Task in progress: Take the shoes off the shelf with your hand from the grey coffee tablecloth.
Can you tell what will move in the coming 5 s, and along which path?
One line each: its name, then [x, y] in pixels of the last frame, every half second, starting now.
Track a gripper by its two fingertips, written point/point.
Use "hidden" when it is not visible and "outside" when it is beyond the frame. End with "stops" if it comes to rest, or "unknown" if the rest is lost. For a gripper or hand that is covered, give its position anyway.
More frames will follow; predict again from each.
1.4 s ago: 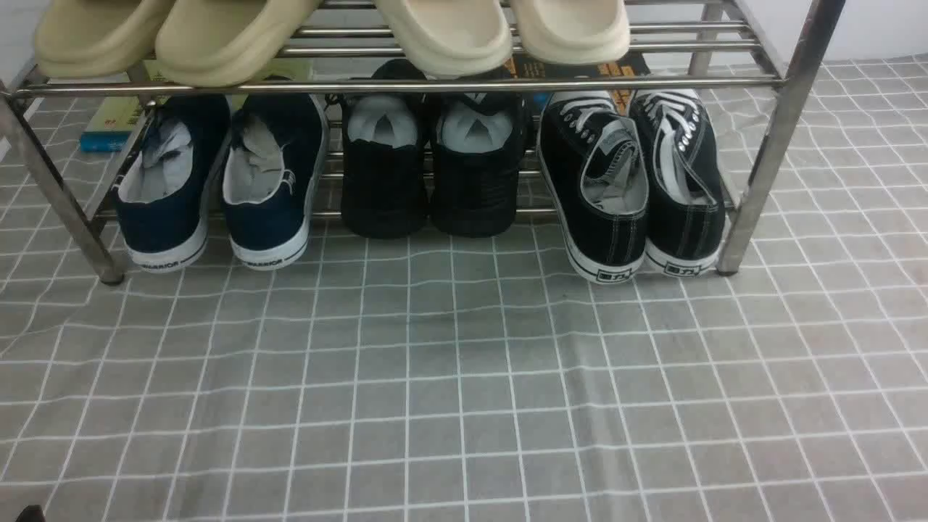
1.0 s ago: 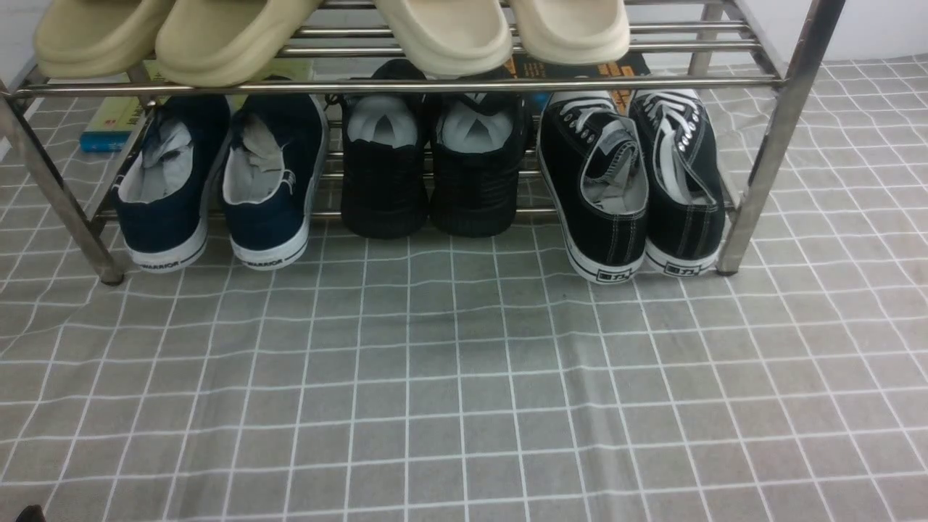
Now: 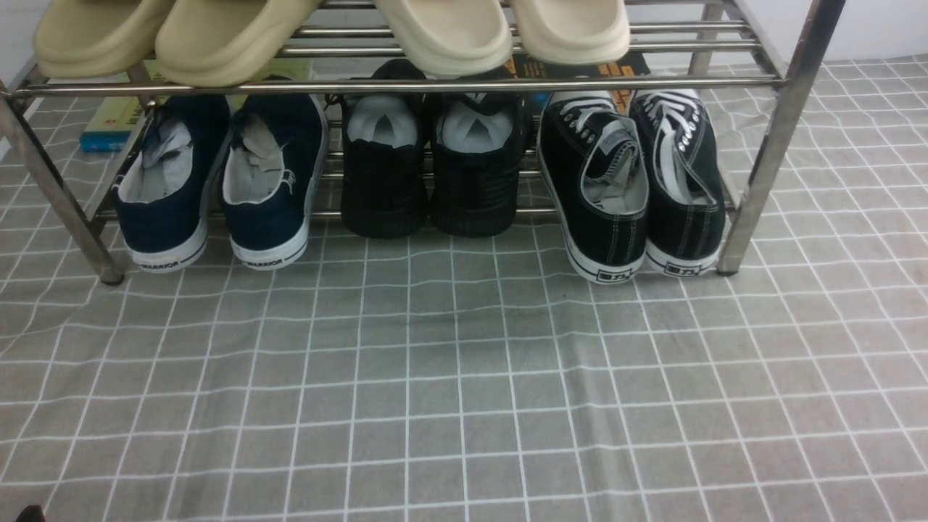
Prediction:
black canvas sneaker with white laces: [594, 186] [594, 186] [594, 186] [594, 186] [594, 186] [594, 186] [599, 194] [612, 219] [617, 330] [605, 370] [590, 352]
robot's right gripper: outside outside outside outside [695, 314]/[702, 311] [605, 211]/[647, 194] [574, 233]/[603, 220] [603, 244]/[605, 243] [584, 415]/[587, 413] [566, 403]/[570, 401] [549, 391]/[576, 380]

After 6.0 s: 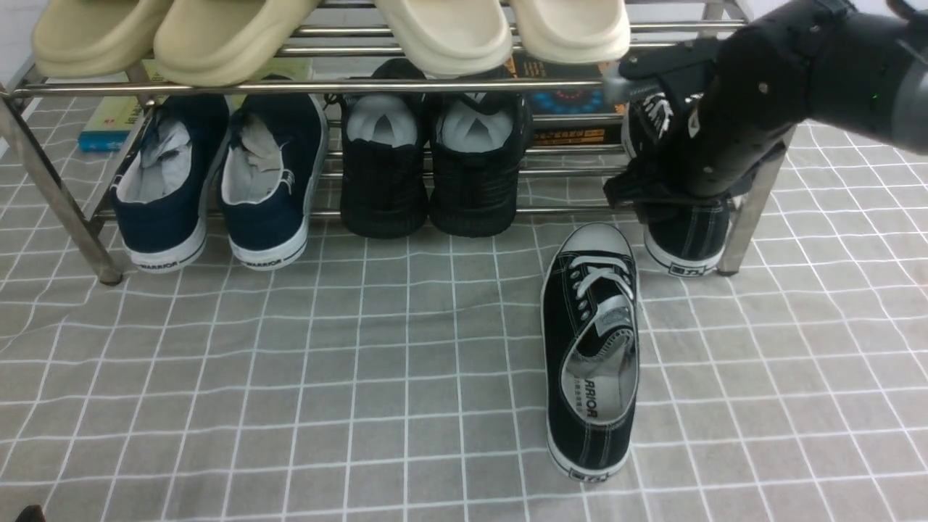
black canvas sneaker with white laces: [677, 181] [722, 256] [767, 330] [764, 360] [722, 347] [710, 331] [705, 338] [699, 345] stops
robot's right gripper: [643, 212]/[685, 199] [726, 238]/[728, 238] [782, 373]/[786, 373] [735, 386]/[739, 385] [705, 369]/[709, 369] [694, 360]/[699, 359] [660, 362]/[703, 352] [847, 263]/[847, 263] outside outside outside

